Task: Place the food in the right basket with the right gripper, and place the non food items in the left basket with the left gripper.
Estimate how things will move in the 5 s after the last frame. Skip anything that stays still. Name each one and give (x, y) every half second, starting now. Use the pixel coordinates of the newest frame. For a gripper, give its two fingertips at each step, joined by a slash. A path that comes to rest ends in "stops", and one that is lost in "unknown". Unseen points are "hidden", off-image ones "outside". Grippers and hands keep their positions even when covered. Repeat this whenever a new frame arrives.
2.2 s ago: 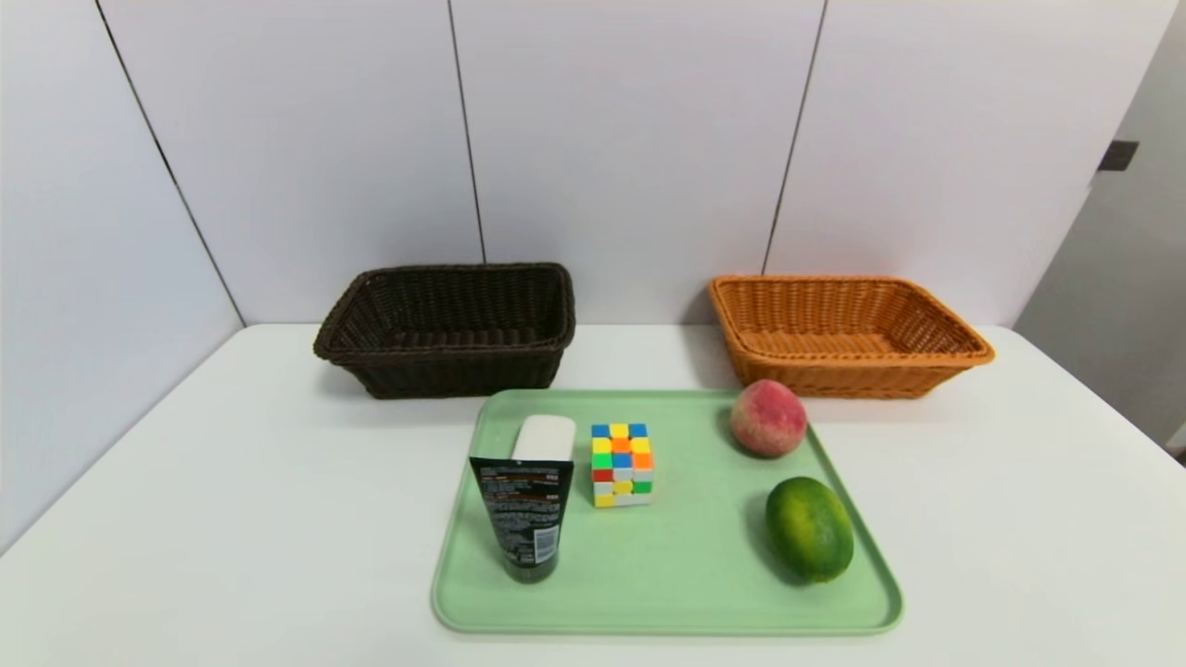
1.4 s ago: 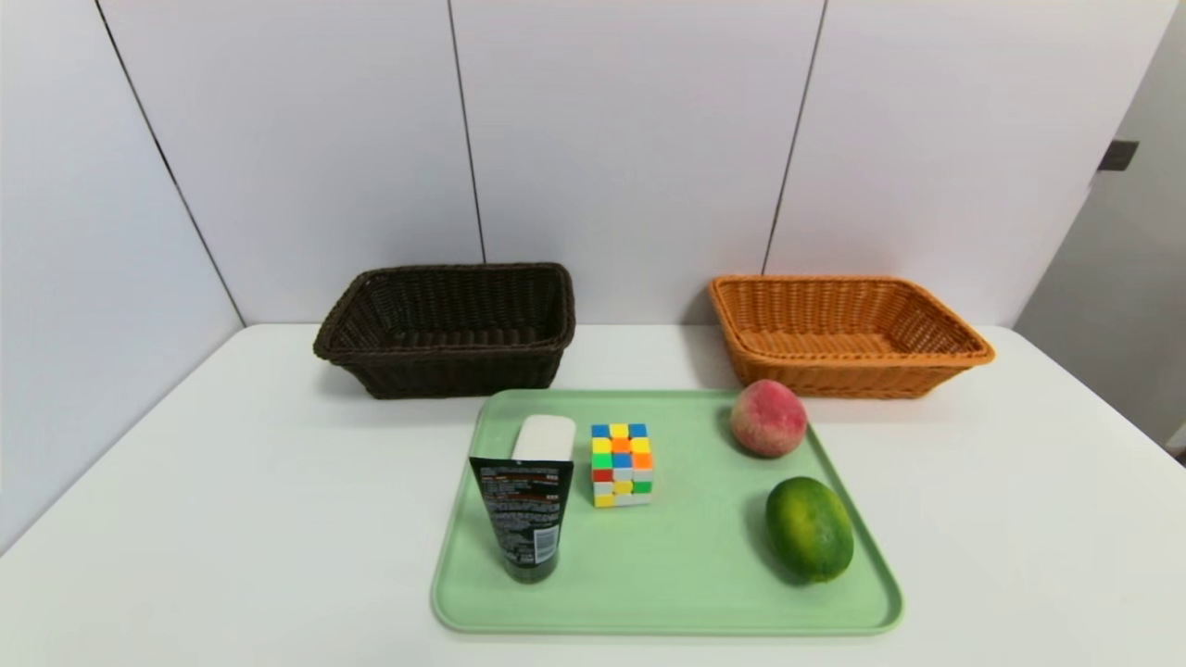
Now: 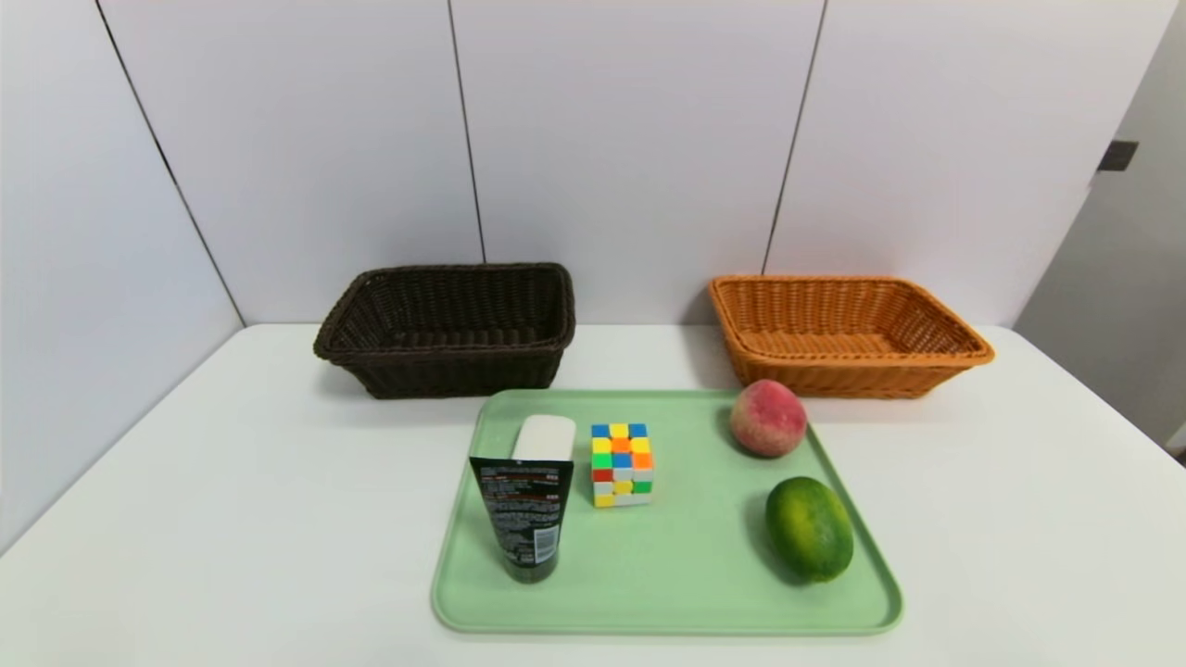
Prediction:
robot's right gripper: outside outside (1125, 187)/outside (942, 299)/(1039, 263) (855, 414)/(947, 383) (825, 504)/(923, 474) (763, 481)/(862, 464) (764, 495)/(865, 483) (753, 502)/(850, 492) (744, 518)/(842, 509) (737, 513)/(833, 504)

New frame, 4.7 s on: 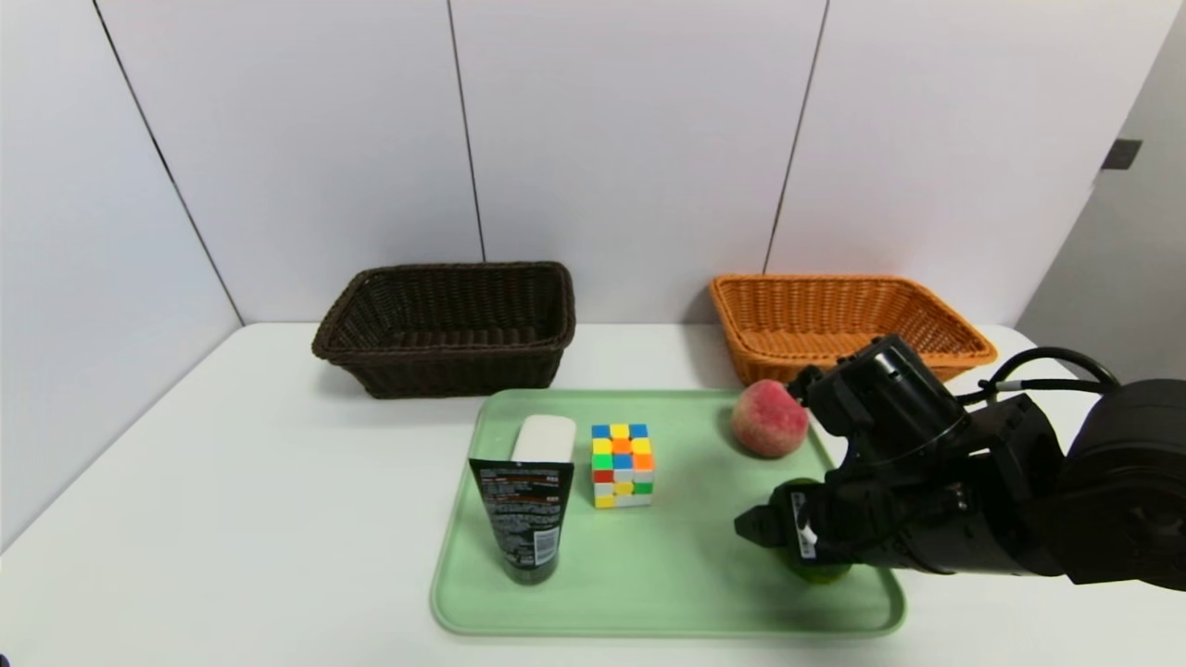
green mango: (810, 530) (810, 530) (812, 532) (810, 525) (812, 505) (839, 396) (867, 288) (890, 238) (883, 260) (861, 282) (849, 300)
robot's right gripper: (738, 513)/(835, 505) (735, 515)/(831, 506) (729, 507)/(823, 498) (754, 505)/(808, 500) (761, 484)/(814, 479) (790, 401)/(843, 395) (827, 262)/(882, 257) (862, 207)/(916, 202) (852, 249)/(900, 244) (831, 265)/(875, 261) (821, 284)/(862, 280)

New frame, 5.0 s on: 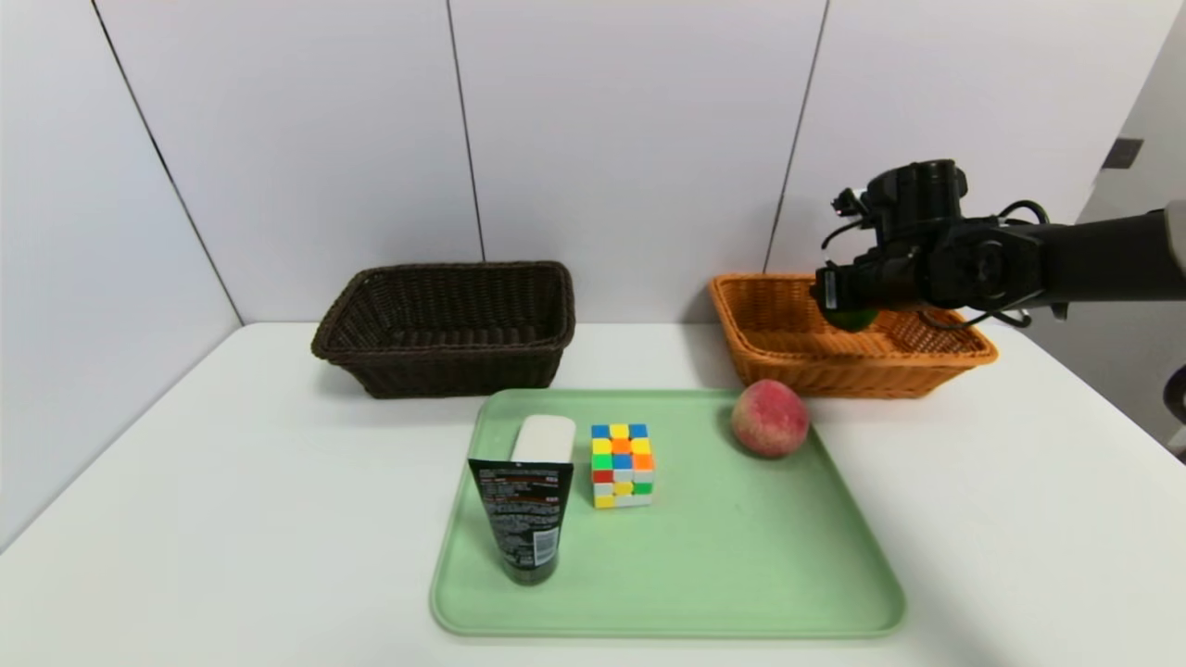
green mango: (849, 300) (833, 314) (826, 320) stops
robot's right gripper: (821, 284)/(862, 280) (808, 301)/(847, 297) (801, 310)/(838, 308) (797, 305)/(836, 303) (786, 304)/(846, 300) (795, 263)/(865, 258) (814, 192)/(900, 186) (819, 190)/(922, 178) (892, 313)/(1006, 288) (945, 445)/(1058, 408) (900, 489)/(1002, 445)

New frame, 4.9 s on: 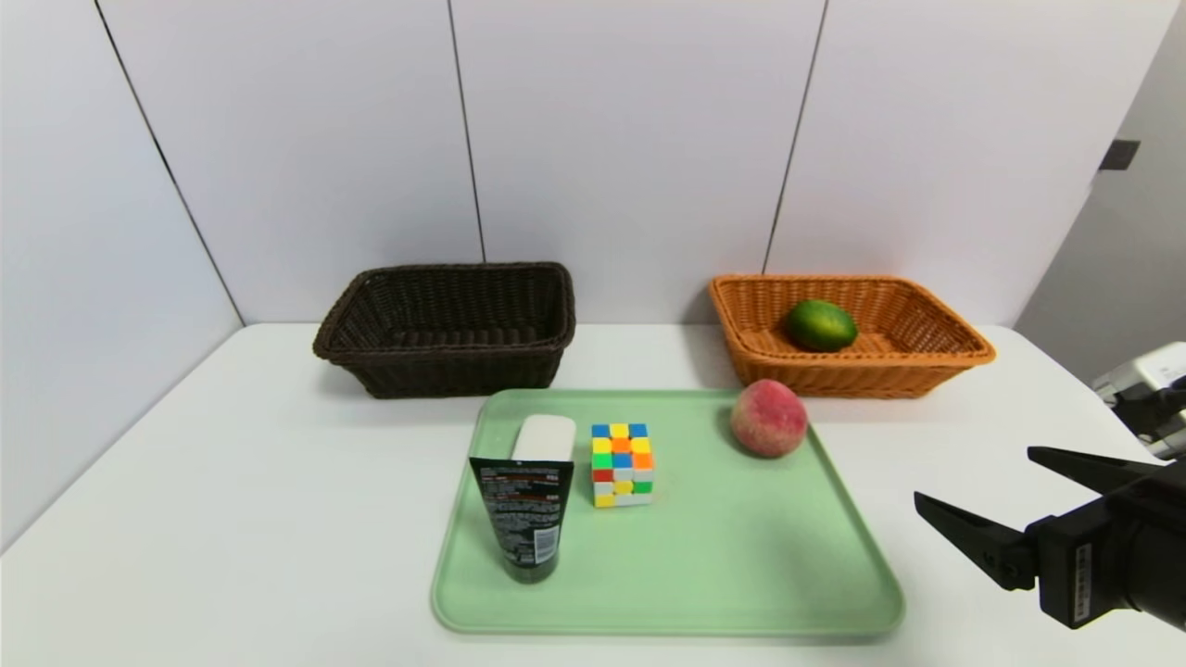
robot's right gripper: (915, 487)/(1021, 444) (846, 459)/(943, 421) (812, 472)/(904, 437) (791, 473)/(880, 445) (774, 464)/(861, 445) (759, 444)/(843, 429) (753, 434)/(834, 422) (743, 432)/(823, 420) (732, 426)/(810, 415) (734, 423)/(808, 413) (747, 421)/(797, 415)

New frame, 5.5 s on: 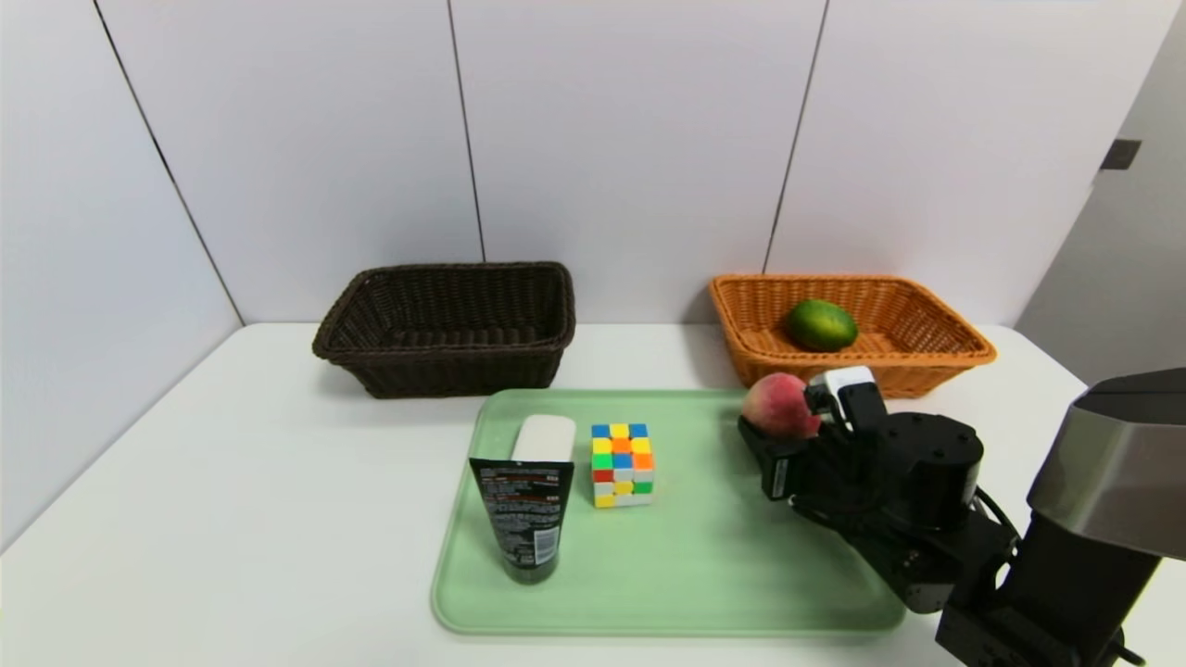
pink peach: (782, 409) (814, 365) (874, 285) (949, 225) (940, 239) (924, 258) (913, 270) (902, 286) (895, 304) stops
robot's right gripper: (750, 411)/(801, 402) (779, 363)/(836, 351) (828, 283)/(894, 270) (909, 232)/(975, 219) (911, 232)/(972, 222) (890, 264)/(944, 256) (884, 281)/(935, 273) (875, 300)/(923, 292) (868, 319)/(915, 312) (863, 314)/(909, 307) (856, 312)/(910, 304)

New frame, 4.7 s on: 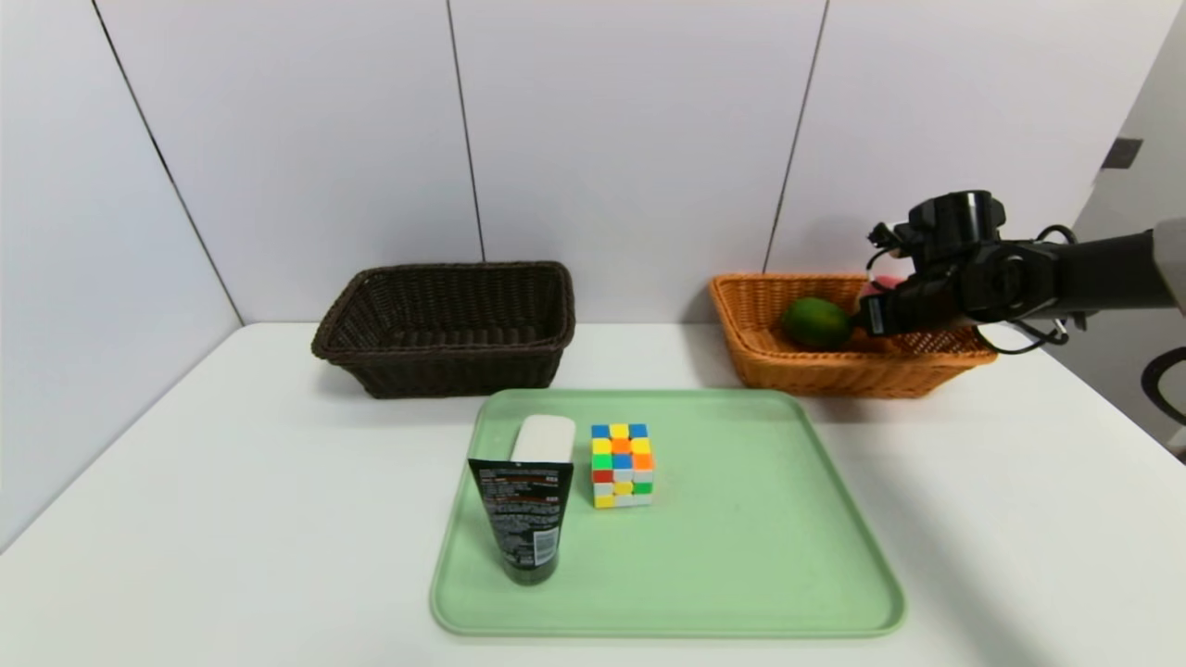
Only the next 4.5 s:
pink peach: (888, 304) (888, 313) (889, 325) stops
robot's left gripper: outside outside outside outside outside outside outside/(66, 536) (144, 513)/(165, 631) (241, 488)/(263, 603) (334, 461)/(371, 554)
robot's right gripper: (862, 314)/(907, 307) (852, 310)/(913, 300) (852, 284)/(921, 272) (869, 257)/(948, 242) (952, 240)/(1057, 223) (1046, 385)/(1175, 370) (1067, 463)/outside (1074, 479)/outside stops

